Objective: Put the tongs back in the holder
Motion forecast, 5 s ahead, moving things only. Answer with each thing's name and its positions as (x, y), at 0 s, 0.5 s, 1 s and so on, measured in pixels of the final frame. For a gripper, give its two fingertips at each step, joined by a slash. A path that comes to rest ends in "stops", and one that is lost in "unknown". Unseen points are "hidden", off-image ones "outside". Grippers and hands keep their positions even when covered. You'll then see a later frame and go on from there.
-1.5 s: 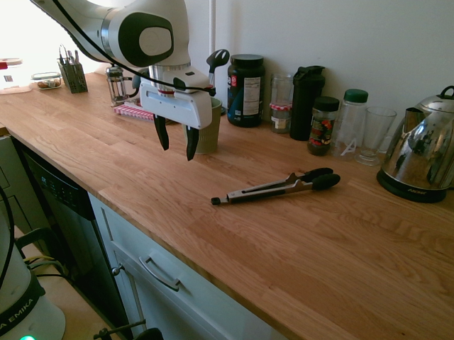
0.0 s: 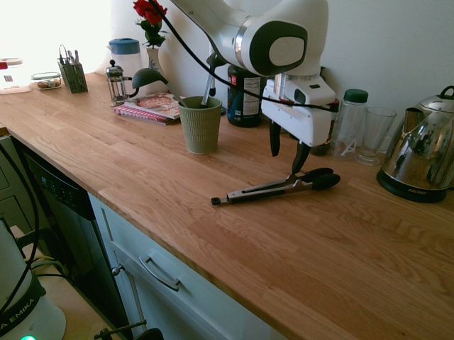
black and silver tongs: (286, 186) (286, 186) (286, 186) (287, 184) (287, 182) (287, 176) (271, 117) (254, 58) (224, 32) (210, 47) (208, 75)
gripper: (296, 169)/(277, 153) (299, 182)/(281, 165) (299, 184)/(282, 169) (297, 184)/(287, 174) (294, 181)/(290, 177) (297, 168)/(297, 167) (291, 117)/(291, 116) (267, 46)/(267, 46) (213, 17)/(213, 17) (203, 41)/(203, 41) (202, 68)/(202, 68)

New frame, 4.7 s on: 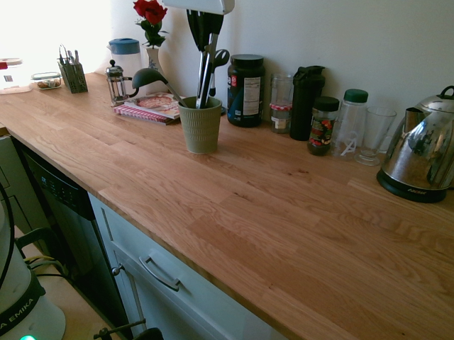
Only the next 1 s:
black and silver tongs: (208, 55) (208, 83) (209, 89)
gripper: (202, 52)/(202, 52) (203, 76)/(203, 76) (203, 83)/(203, 83)

